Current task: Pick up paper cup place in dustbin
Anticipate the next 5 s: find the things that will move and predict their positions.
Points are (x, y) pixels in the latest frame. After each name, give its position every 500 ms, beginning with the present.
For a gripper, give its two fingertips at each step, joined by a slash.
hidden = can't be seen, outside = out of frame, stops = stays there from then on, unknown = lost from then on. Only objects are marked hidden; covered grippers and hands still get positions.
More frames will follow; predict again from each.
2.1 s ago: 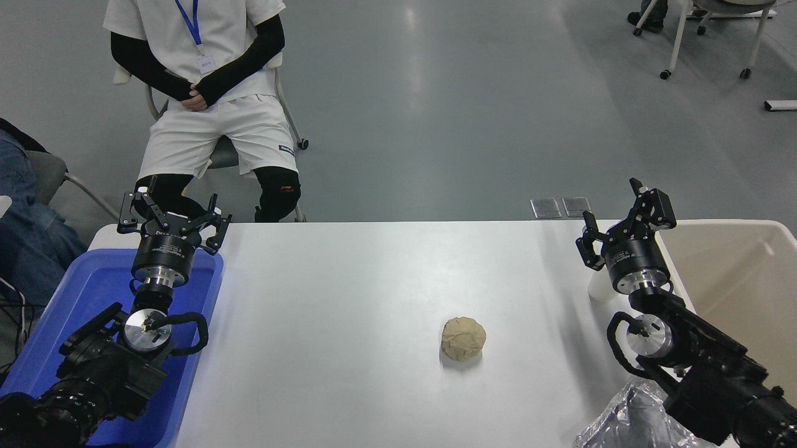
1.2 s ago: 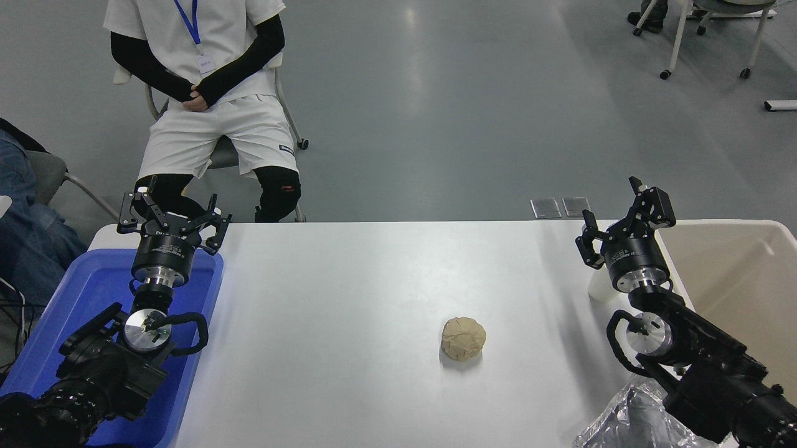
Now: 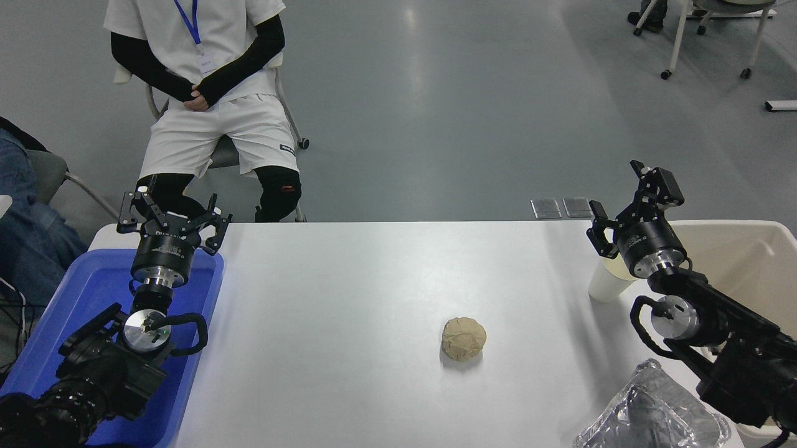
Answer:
robot's right gripper: (626, 164)/(591, 202) (613, 160)/(595, 206) (625, 182)/(636, 226) (614, 201)/(648, 231) (603, 225)/(657, 225) (595, 214)/(650, 201) (600, 223)/(655, 212) (598, 237)/(650, 235) (604, 236)/(653, 239) (615, 252)/(664, 253) (618, 261)/(660, 263)

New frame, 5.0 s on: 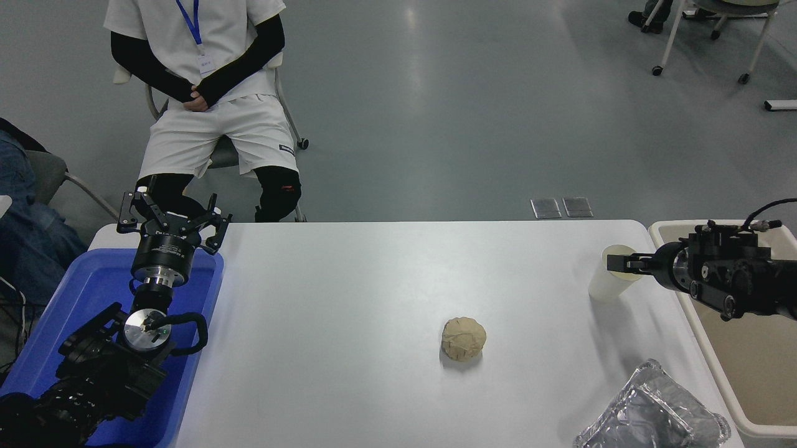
white paper cup: (615, 273) (615, 273) (612, 274) (616, 268) (628, 252) (660, 212) (682, 156) (745, 148) (796, 168) hidden (796, 276)
robot's right gripper: (618, 261)/(660, 263) (630, 269)/(640, 269) (629, 281)/(629, 281) (633, 274)/(633, 274) (649, 253)/(649, 253) (684, 212)/(684, 212) (715, 146)/(715, 146) (779, 142)/(779, 142) outside outside outside

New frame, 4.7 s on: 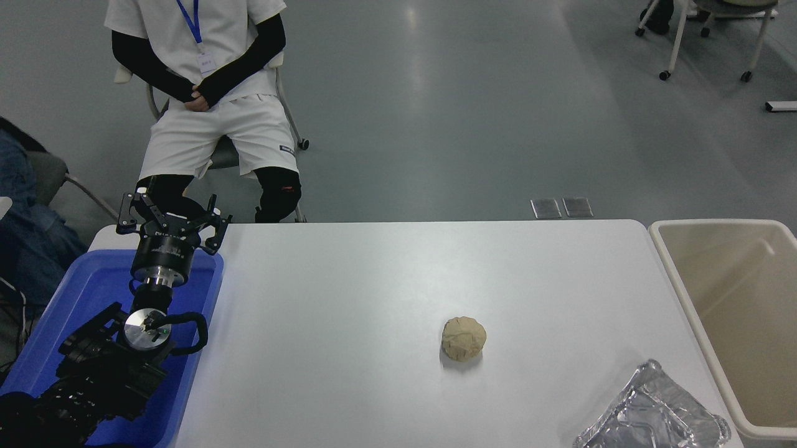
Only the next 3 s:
white paper cup: hidden (796, 276) (783, 296) (772, 312) hidden hidden hidden
robot's right gripper: outside outside outside (783, 308)/outside (791, 283)/outside (782, 242)/outside (753, 207)/outside

